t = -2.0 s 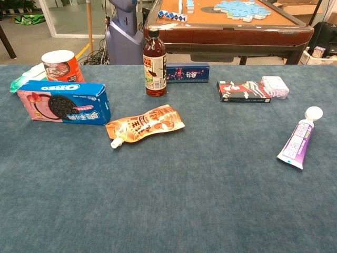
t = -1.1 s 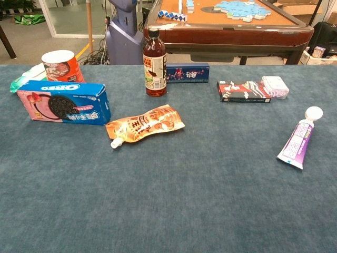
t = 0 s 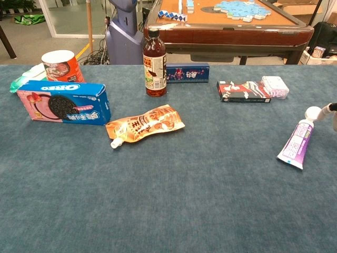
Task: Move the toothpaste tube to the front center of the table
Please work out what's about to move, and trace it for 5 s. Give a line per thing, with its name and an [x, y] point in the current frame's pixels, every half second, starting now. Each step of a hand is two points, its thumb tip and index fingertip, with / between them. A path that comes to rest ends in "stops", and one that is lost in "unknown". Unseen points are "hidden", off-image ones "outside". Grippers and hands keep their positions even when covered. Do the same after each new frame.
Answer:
purple toothpaste tube: [299, 141] [301, 140] [274, 139] [274, 139] [274, 139] [276, 144] [276, 144] [276, 145] [272, 148] stops
right robot hand: [336, 146]/[319, 119] [320, 145]/[290, 114] [277, 144]/[247, 111] [293, 130]/[262, 92] [262, 132]/[233, 95] [255, 155]/[220, 112] [273, 134]/[243, 92] [272, 151]/[238, 109] [274, 161]/[237, 117] [280, 154]/[256, 125] [281, 153]/[263, 131]

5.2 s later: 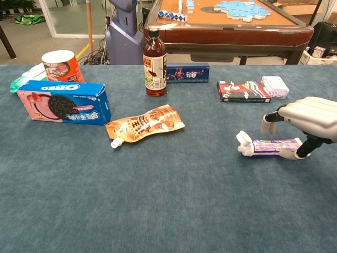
purple toothpaste tube: [272, 148] [273, 148] [275, 148] [272, 141] [260, 125] [232, 113] [201, 114] [177, 116] [173, 113] [172, 110] [169, 103]
left robot hand: outside outside outside outside outside [13, 105]/[50, 63] [47, 110]/[88, 78] [82, 119]/[128, 96] [86, 129]/[130, 107] [85, 128]/[127, 106] [82, 127]/[123, 108]
right robot hand: [280, 153]/[264, 132] [278, 157]/[264, 137] [279, 157]/[268, 140] [275, 149]/[265, 132] [264, 132]/[255, 116] [235, 119]/[223, 104] [206, 118]/[192, 104] [182, 119]/[168, 105] [179, 116]/[167, 103] [178, 113]/[166, 100] [174, 104]/[163, 92]

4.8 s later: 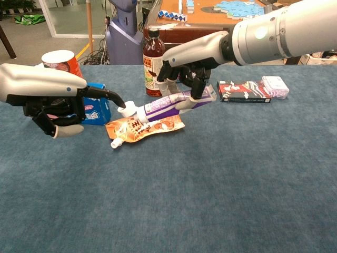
purple toothpaste tube: [170, 106] [167, 99] [167, 92] [153, 92] [133, 103] [104, 112] [77, 110] [70, 106] [67, 106] [65, 106] [89, 127]
left robot hand: [82, 128]/[124, 106] [83, 126]/[121, 109] [61, 103]/[96, 75] [7, 59]/[56, 37] [1, 15]/[38, 26] [15, 3]/[48, 26] [48, 17]/[76, 36] [51, 11]/[81, 35] [51, 6]/[88, 34] [51, 3]/[91, 33] [30, 5]/[71, 31]
right robot hand: [176, 107]/[165, 95] [172, 100]/[161, 87] [173, 95]/[164, 80] [160, 98]/[154, 80] [140, 112]/[138, 91] [110, 122]/[112, 102] [82, 119]/[86, 101] [75, 115]/[81, 98] [71, 114]/[78, 97] [67, 112]/[74, 96] [90, 132]/[93, 116]

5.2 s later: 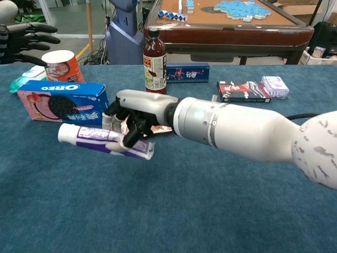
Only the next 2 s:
purple toothpaste tube: [106, 141] [115, 164] [108, 178] stops
left robot hand: [16, 7]/[57, 30] [9, 18]/[48, 35] [23, 49]/[40, 38] [0, 41]/[7, 27] outside
right robot hand: [106, 145]/[106, 129] [123, 154]/[111, 146] [173, 107]/[157, 85] [309, 63]/[304, 60] outside

